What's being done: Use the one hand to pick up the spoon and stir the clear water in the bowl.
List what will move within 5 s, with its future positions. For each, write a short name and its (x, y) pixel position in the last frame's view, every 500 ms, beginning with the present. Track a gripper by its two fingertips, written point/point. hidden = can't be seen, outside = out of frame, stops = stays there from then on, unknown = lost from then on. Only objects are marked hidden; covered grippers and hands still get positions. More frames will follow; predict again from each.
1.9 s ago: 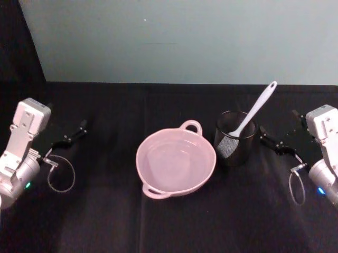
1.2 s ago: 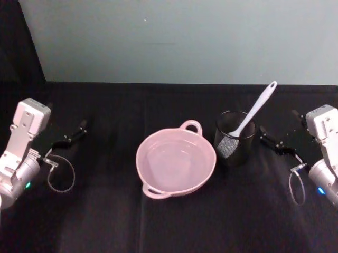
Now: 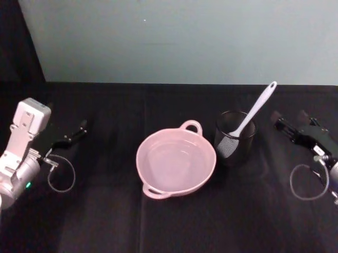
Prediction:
white spatula spoon: (246, 122) (246, 122) (246, 122) (246, 122) (246, 110) (246, 97) (245, 90) (248, 82) (249, 79) (242, 80) (196, 90)
robot's right gripper: (273, 116)/(298, 114) (261, 92)/(275, 100) (259, 86)/(272, 92) (266, 88)/(271, 91) (271, 84)/(273, 85) (267, 63)/(269, 63) (251, 53)/(254, 51) (256, 41)/(259, 39) (256, 41)/(258, 39) (254, 42)/(257, 40) (196, 53)/(198, 51)

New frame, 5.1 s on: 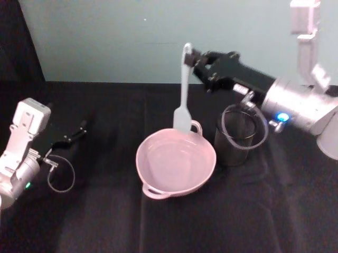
white spatula spoon: (184, 92) (175, 120) (175, 122) (178, 118) (182, 124) (170, 135) (169, 133) (181, 125) (176, 134) (165, 134) (172, 124)
robot's right gripper: (185, 60)/(188, 57) (173, 93)/(176, 91) (164, 98)/(166, 96) (168, 86)/(171, 83) (187, 93)/(189, 90) (169, 112)/(172, 109) (158, 102)/(161, 100) (181, 92)/(183, 90) (176, 107)/(179, 104) (157, 107)/(160, 104) (177, 93)/(179, 91)

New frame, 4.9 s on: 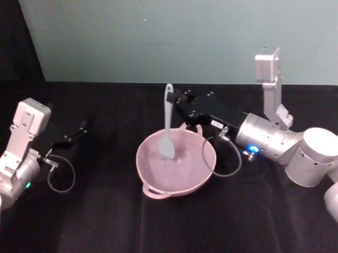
white spatula spoon: (167, 125) (192, 121) (176, 134) (163, 130) (174, 124) (187, 125) (174, 139) (159, 136) (176, 126) (190, 130) (175, 145)
robot's right gripper: (168, 97)/(170, 94) (195, 92)/(197, 90) (177, 105)/(179, 103) (156, 102)/(159, 100) (179, 91)/(182, 89) (193, 95)/(196, 93) (177, 111)/(179, 108) (157, 110)/(160, 107) (176, 96)/(178, 93) (195, 100)/(198, 97) (176, 120)/(179, 117)

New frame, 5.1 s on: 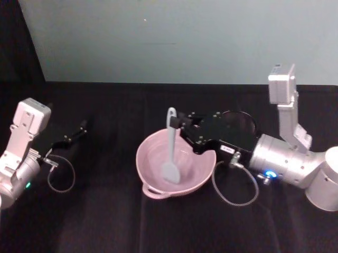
white spatula spoon: (171, 149) (158, 140) (181, 123) (193, 132) (174, 145) (157, 140) (182, 123) (194, 130) (180, 130) (165, 130) (192, 89)
robot's right gripper: (172, 121)/(175, 118) (158, 113)/(161, 110) (183, 95)/(185, 93) (197, 104)/(200, 101) (172, 120)/(174, 117) (156, 113)/(159, 110) (184, 95)/(187, 93) (199, 102)/(202, 99) (169, 122)/(172, 119) (168, 103)/(171, 100) (198, 57)/(201, 54)

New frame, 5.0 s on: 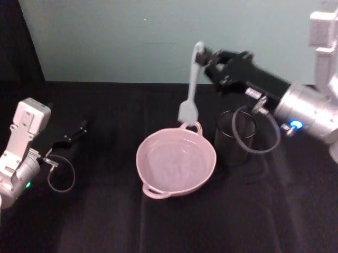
white spatula spoon: (192, 89) (227, 73) (239, 92) (236, 114) (238, 121) (244, 125) (246, 125) stops
robot's right gripper: (198, 57)/(201, 54) (240, 37)/(243, 35) (247, 59)/(250, 58) (245, 82)/(248, 80) (249, 90)/(251, 89) (258, 95)/(266, 94) (271, 96)/(292, 92) (270, 120)/(295, 110) (272, 115)/(300, 102) (262, 118)/(289, 105) (263, 121)/(290, 109)

